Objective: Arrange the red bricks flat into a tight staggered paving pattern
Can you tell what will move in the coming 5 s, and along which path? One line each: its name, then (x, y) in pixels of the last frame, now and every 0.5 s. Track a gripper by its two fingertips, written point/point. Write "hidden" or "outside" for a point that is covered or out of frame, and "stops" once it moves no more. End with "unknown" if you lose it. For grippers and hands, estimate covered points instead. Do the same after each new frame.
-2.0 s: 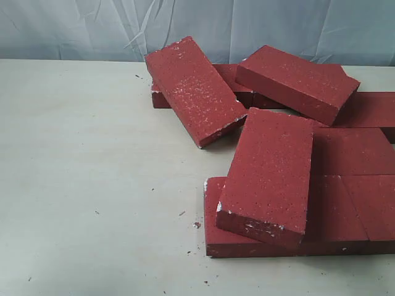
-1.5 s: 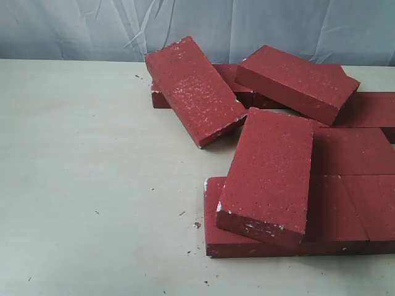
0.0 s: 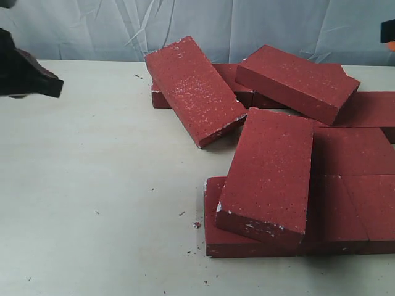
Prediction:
red brick with white speckles: (195, 92) (195, 92) (195, 92) (195, 92) (195, 92) (191, 93) (181, 98) (172, 104) stops
robot's left gripper: (55, 84)/(56, 85) (102, 119)/(102, 119) (132, 130)/(132, 131) (167, 138)/(168, 138) (174, 141)/(174, 141) (194, 148)/(194, 148) (204, 156)/(204, 156) (125, 124)/(125, 124) (77, 54)/(77, 54) (103, 51)/(103, 51) (125, 69)/(125, 69)
robot's right gripper: (393, 42)/(393, 42) (283, 43)/(283, 43) (246, 52)/(246, 52) (233, 68)/(233, 68) (228, 75)/(228, 75) (223, 77)/(223, 77) (202, 72)/(202, 72) (190, 69)/(190, 69) (214, 102)/(214, 102) (217, 128)/(217, 128) (218, 143)/(218, 143)

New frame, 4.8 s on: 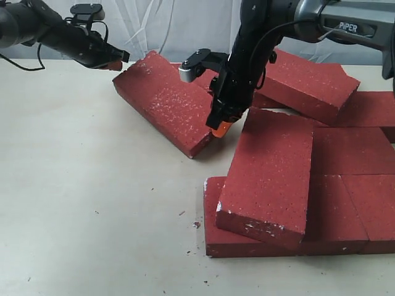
red brick with white speckles: (172, 104) (170, 104) (157, 99) (145, 116) (143, 129) (143, 129) (143, 129) (145, 128) (149, 127) (167, 125) (178, 123)
robot's left gripper: (121, 66)/(121, 66) (128, 72)/(128, 72) (113, 79)/(113, 79) (86, 107)/(86, 107) (62, 108)/(62, 108) (50, 119)/(50, 119) (53, 125)/(53, 125) (76, 126)/(76, 126) (94, 124)/(94, 124) (110, 118)/(110, 118) (121, 103)/(121, 103)
robot's right gripper: (216, 134)/(216, 134) (216, 142)/(216, 142) (213, 126)/(213, 126) (209, 115)/(209, 115) (221, 94)/(221, 94) (172, 157)/(172, 157) (171, 146)/(171, 146) (175, 156)/(175, 156) (191, 147)/(191, 147) (187, 147)/(187, 147) (184, 141)/(184, 141)

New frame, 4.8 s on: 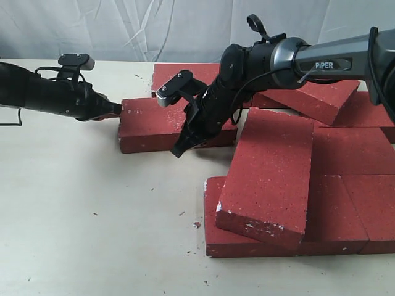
red brick with white speckles: (178, 123) (178, 122) (178, 121) (181, 120) (194, 120) (200, 120) (213, 120) (221, 120) (227, 119) (238, 118) (247, 118)
robot's left gripper: (121, 112)/(121, 112) (111, 107)/(111, 107) (100, 112)/(100, 112) (123, 121)/(123, 121) (140, 120)/(140, 120) (145, 120)/(146, 120) (158, 121)/(159, 121) (148, 121)/(148, 121) (163, 125)/(163, 125) (181, 122)/(182, 122) (194, 123)/(194, 123)
robot's right gripper: (185, 147)/(185, 147) (184, 139)/(184, 139) (185, 152)/(185, 152) (191, 153)/(191, 153) (195, 146)/(195, 146) (246, 105)/(246, 105) (298, 81)/(298, 81) (298, 79)/(298, 79) stops

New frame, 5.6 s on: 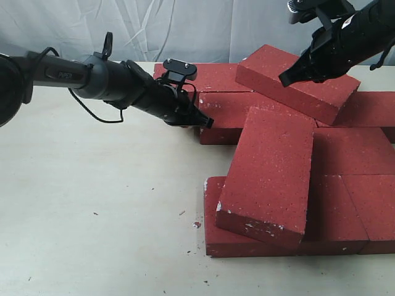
red brick with chipped edges: (267, 176) (267, 176) (267, 176) (267, 176) (267, 176) (257, 165) (242, 146) (214, 129) (136, 146) (116, 170) (114, 180)
robot's left gripper: (204, 124)/(205, 124) (203, 123)/(203, 123) (174, 114)/(174, 114) (195, 127)/(196, 127) (205, 165)/(205, 165) (220, 170)/(220, 170) (227, 172)/(227, 172) (173, 139)/(173, 139) (93, 181)/(93, 181) (78, 203)/(78, 203) (64, 122)/(65, 122)
robot's right gripper: (298, 77)/(298, 77) (297, 77)/(297, 77) (296, 78)/(296, 78) (306, 72)/(306, 72) (355, 148)/(355, 148) (328, 177)/(328, 177) (304, 178)/(304, 178) (255, 116)/(255, 116) (146, 118)/(146, 118) (150, 136)/(150, 136) (163, 108)/(163, 108)

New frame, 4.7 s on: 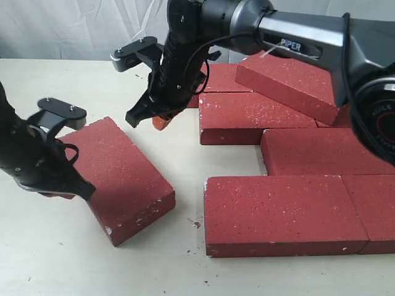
red brick with chipped edges: (114, 180) (114, 180) (114, 180) (114, 180) (114, 180) (114, 180) (115, 173) (116, 165) (116, 164) (123, 164) (133, 165)
robot's left gripper: (75, 197)/(75, 197) (37, 79)/(37, 79) outside outside (61, 117)/(61, 118) (73, 125)/(74, 125) (67, 141)/(67, 141) (28, 172)/(28, 172) (50, 149)/(50, 149) (64, 156)/(65, 156) (76, 158)/(77, 158)
robot's right gripper: (156, 126)/(156, 126) (168, 127)/(168, 127) (167, 138)/(167, 138) (167, 198)/(167, 198) (167, 232)/(167, 232) (156, 222)/(156, 222) (169, 196)/(169, 196) (201, 152)/(201, 152) (197, 153)/(197, 153) (194, 153)/(194, 153) (205, 152)/(205, 152)

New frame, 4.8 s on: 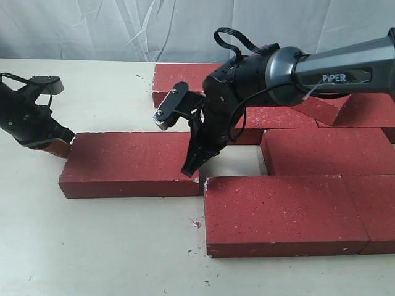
red brick with chipped edges: (131, 165) (134, 165) (136, 165) (136, 165) (139, 164) (143, 162) (145, 162) (162, 161) (185, 160) (198, 160) (206, 160)
robot's left gripper: (74, 157)/(74, 157) (77, 160)/(77, 160) (73, 157)/(73, 157) (66, 150)/(66, 150) (82, 157)/(82, 157) (82, 157)/(82, 157) (85, 158)/(85, 158) (101, 157)/(101, 157) (124, 156)/(124, 156) (142, 155)/(142, 155) (143, 155)/(144, 155)
robot's right gripper: (200, 154)/(200, 154) (207, 151)/(207, 151) (215, 133)/(215, 133) (173, 179)/(173, 179) (180, 190)/(180, 190) (187, 184)/(187, 184) (209, 145)/(209, 145) (265, 105)/(265, 105) (264, 102)/(264, 102) stops

